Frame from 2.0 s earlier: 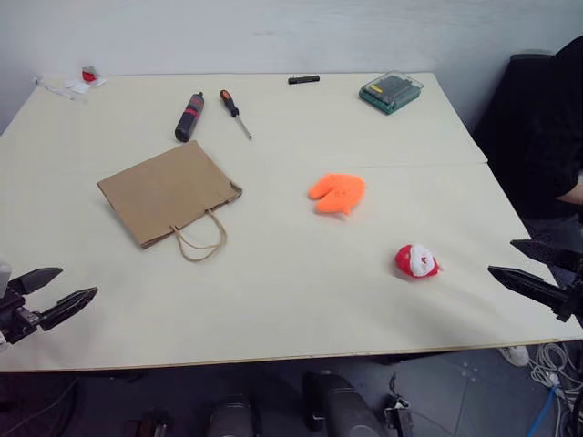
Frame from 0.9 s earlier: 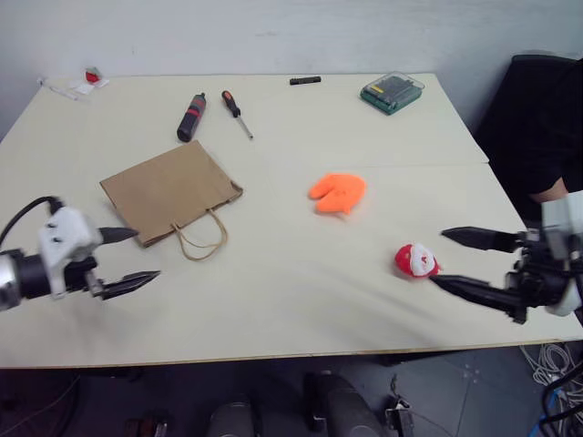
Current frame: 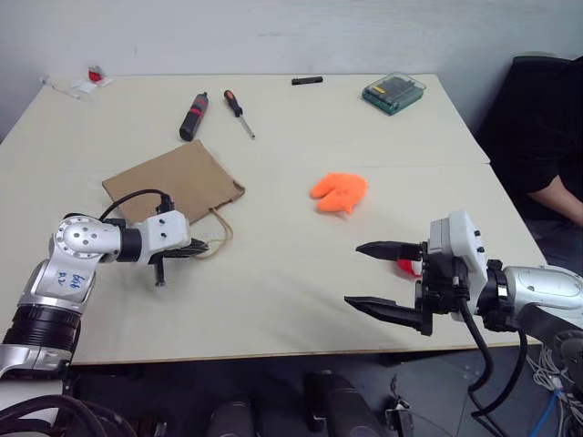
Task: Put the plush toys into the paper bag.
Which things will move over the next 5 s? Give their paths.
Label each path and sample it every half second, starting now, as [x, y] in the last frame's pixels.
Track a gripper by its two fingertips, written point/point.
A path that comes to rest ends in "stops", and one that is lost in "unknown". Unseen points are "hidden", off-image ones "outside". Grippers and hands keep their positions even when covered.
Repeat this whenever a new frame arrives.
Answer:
brown paper bag: [173, 193] [207, 232] [248, 252] [253, 252] [261, 256] [261, 255] [261, 250] [262, 249] [258, 249] [253, 247] [247, 244]
orange plush toy: [338, 193] [338, 193] [338, 193] [338, 193] [338, 193] [338, 193] [338, 193] [338, 193] [336, 192] [332, 190] [327, 188]
left gripper: [208, 245]/[209, 249] [247, 218]/[247, 221] [288, 212]/[287, 217] [309, 193]/[308, 197] [325, 187]/[324, 192] [319, 192]/[318, 197] [304, 190]/[304, 195] [275, 195]/[275, 199] [270, 194]/[270, 199] [270, 191]/[270, 196] [272, 190]/[272, 194]
right gripper: [356, 249]/[344, 299] [344, 251]/[336, 275] [281, 245]/[281, 248] [244, 266]/[244, 269] [239, 271]/[239, 276] [242, 268]/[244, 277] [251, 266]/[251, 272] [311, 270]/[310, 273] [367, 219]/[366, 223] [357, 183]/[354, 186] [372, 193]/[370, 196]

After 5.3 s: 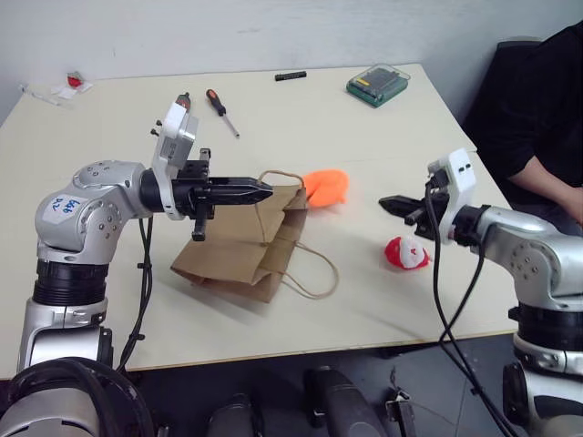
brown paper bag: [244, 242] [244, 239] [243, 238] [242, 237] [239, 237] [226, 243] [235, 241] [242, 238] [241, 239] [239, 239] [231, 242]
orange plush toy: [323, 188] [325, 189] [328, 190] [308, 208] [273, 239] [257, 243] [257, 243] [260, 242] [260, 243] [259, 244] [252, 245]
red and white Santa plush toy: [406, 252] [406, 252] [406, 252] hidden hidden [406, 252] [410, 253] [412, 254] [413, 255] [353, 227] [279, 217]
left gripper: [272, 188]/[272, 193] [275, 185]/[275, 189] [276, 185]/[276, 189] [282, 186]/[282, 190] [293, 188]/[292, 192] [294, 182]/[294, 186] [278, 177]/[277, 182] [264, 177]/[263, 182] [258, 177]/[257, 182] [259, 177]/[259, 182] [267, 180]/[266, 185]
right gripper: [381, 199]/[379, 202] [356, 200]/[354, 204] [342, 188]/[339, 192] [308, 199]/[307, 203] [262, 227]/[262, 231] [242, 234]/[242, 239] [320, 224]/[303, 235] [391, 224]/[365, 238] [414, 242]/[393, 255] [358, 223]/[342, 234] [271, 210]/[264, 220]

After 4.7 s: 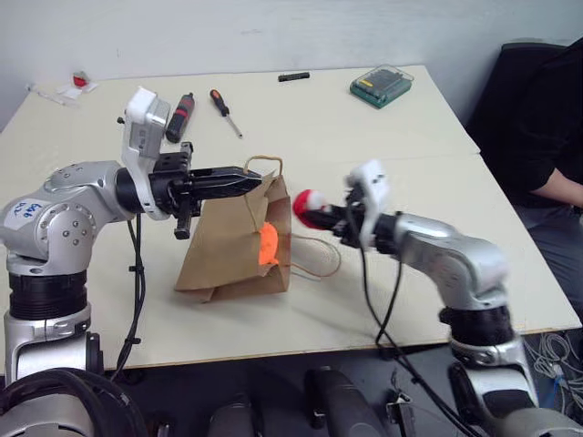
brown paper bag: [238, 239] [226, 244] [223, 246] [225, 247] [227, 246] [229, 245] [228, 246] [228, 248] [224, 256] [216, 256] [221, 254]
orange plush toy: [258, 244] [249, 246] [246, 248] [247, 248] [250, 248] [252, 247] [252, 247] [250, 247] [242, 254] [236, 256] [241, 258]
red and white Santa plush toy: [312, 208] [256, 223] hidden hidden hidden [289, 221] [282, 222] [269, 225] hidden hidden hidden
left gripper: [262, 177]/[261, 182] [271, 183]/[270, 188] [272, 183]/[272, 187] [273, 182]/[272, 187] [273, 182]/[273, 187] [274, 182]/[273, 187] [274, 182]/[273, 187] [274, 182]/[273, 187] [278, 177]/[277, 182] [275, 179]/[275, 184] [271, 180]/[271, 185]
right gripper: [314, 205]/[302, 216] [242, 214]/[239, 222] [230, 225]/[228, 236] [234, 230]/[231, 242] [267, 226]/[255, 239] [300, 222]/[280, 236] [289, 221]/[272, 235] [272, 228]/[266, 237] [228, 263]/[228, 271] [222, 263]/[222, 282] [319, 231]/[302, 259]

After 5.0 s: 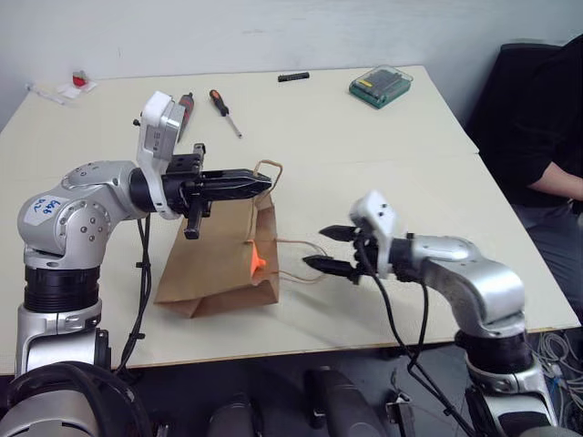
brown paper bag: [221, 254] [221, 254] [243, 247] [279, 234] [304, 222] [310, 220] [308, 220] [302, 218] [306, 217] [322, 224] [360, 249]
orange plush toy: [241, 258] [241, 258] [261, 249] [291, 236] [312, 221] [317, 219] [316, 218] [309, 216] [312, 216] [320, 218] hidden
red and white Santa plush toy: hidden hidden hidden [276, 257] [294, 241] [299, 238] [300, 239] hidden hidden hidden hidden
left gripper: [271, 180]/[271, 185] [272, 181]/[272, 186] [272, 174]/[272, 178] [273, 160]/[273, 165] [276, 143]/[278, 149] [253, 167]/[261, 193] [256, 213]/[268, 250] [285, 230]/[302, 267] [289, 233]/[296, 249] [297, 234]/[298, 237] [314, 235]/[316, 237]
right gripper: [319, 231]/[302, 259] [307, 254]/[299, 261] [324, 226]/[322, 229] [355, 179]/[352, 183] [360, 153]/[354, 160] [378, 191]/[360, 210] [365, 229]/[350, 246] [302, 251]/[302, 254] [309, 254]/[308, 257] [342, 254]/[337, 263] [440, 262]/[414, 302]

